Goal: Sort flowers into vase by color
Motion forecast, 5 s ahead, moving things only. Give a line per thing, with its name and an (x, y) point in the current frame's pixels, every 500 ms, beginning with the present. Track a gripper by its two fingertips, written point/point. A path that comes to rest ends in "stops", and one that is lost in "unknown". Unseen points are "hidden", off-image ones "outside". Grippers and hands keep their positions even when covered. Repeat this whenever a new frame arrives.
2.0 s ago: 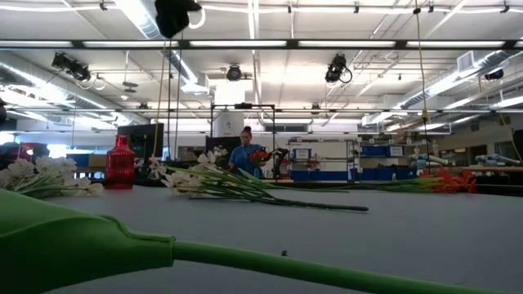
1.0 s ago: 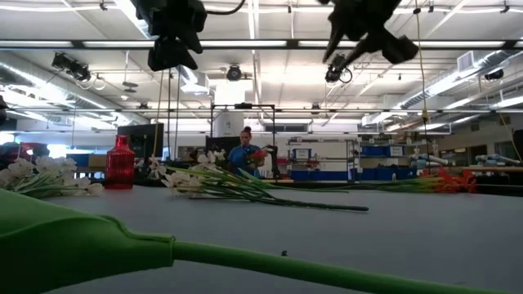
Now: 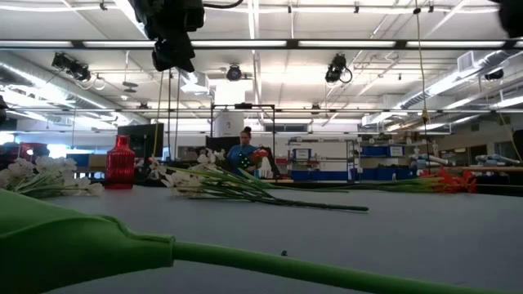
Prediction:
tulip with green stem and leaves: hidden hidden hidden (495, 197) (434, 153) (366, 104) (289, 48) (243, 17) (244, 24) (229, 23) (205, 17)
robot's left gripper: (192, 71)/(193, 58) (192, 71)/(194, 57) (192, 71)/(194, 57) (195, 70)/(198, 56) (194, 64)/(196, 50) (208, 33)/(208, 14) (241, 1)/outside outside outside outside outside
robot's right gripper: outside outside outside outside (497, 207)/(497, 206) (320, 49)/(320, 49) outside outside outside outside outside

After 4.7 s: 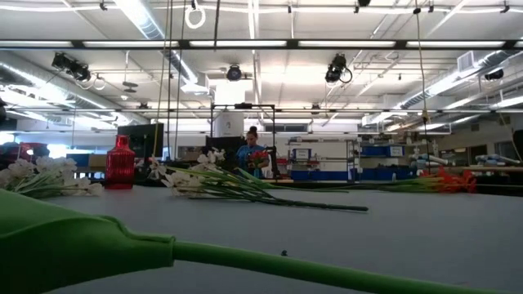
tulip with green stem and leaves: (217, 20) (197, 16) (180, 12) (141, 16) (101, 20) hidden hidden hidden hidden hidden (69, 20)

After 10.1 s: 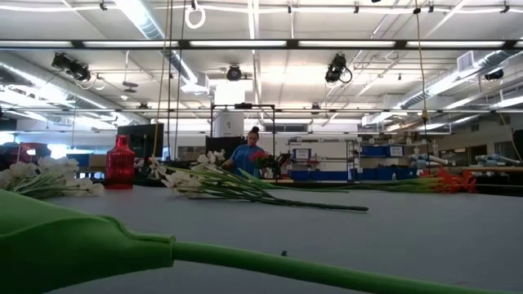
robot's left gripper: outside (194, 13)/outside (191, 39)/(198, 20) (163, 65)/(174, 51) (166, 69)/(177, 56) (174, 75)/(185, 62) (178, 80)/(190, 67) (179, 83)/(190, 73) (180, 85)/(189, 75) (180, 86)/(189, 76) (178, 89)/(185, 79)
robot's right gripper: outside outside outside (300, 70)/(306, 78) (331, 132)/(347, 143) (363, 159)/(387, 159) (360, 173)/(374, 178) (382, 188)/(393, 193) (381, 191)/(389, 194) (366, 183)/(372, 187) (372, 196)/(378, 200)

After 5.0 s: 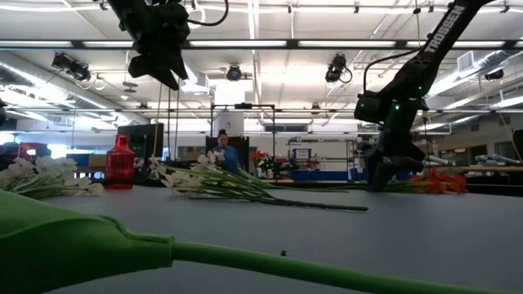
red-orange flower sprig: (413, 184) (401, 179) (346, 134) (289, 46) (260, 25) (253, 23) (239, 23) (223, 24) (196, 25) (150, 19) (122, 14)
robot's left gripper: (178, 89)/(185, 79) (182, 87)/(189, 77) (188, 83)/(195, 73) (227, 51)/(230, 33) (257, 22)/outside outside outside outside outside outside outside
robot's right gripper: (372, 196)/(378, 200) (377, 191)/(378, 191) (343, 152)/(343, 152) (287, 51)/(288, 52) outside outside outside/(278, 1) outside outside outside outside

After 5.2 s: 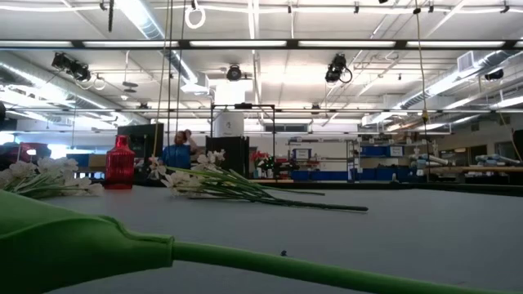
red-orange flower sprig: (111, 14) (87, 12) (62, 10) hidden hidden hidden hidden hidden hidden hidden hidden

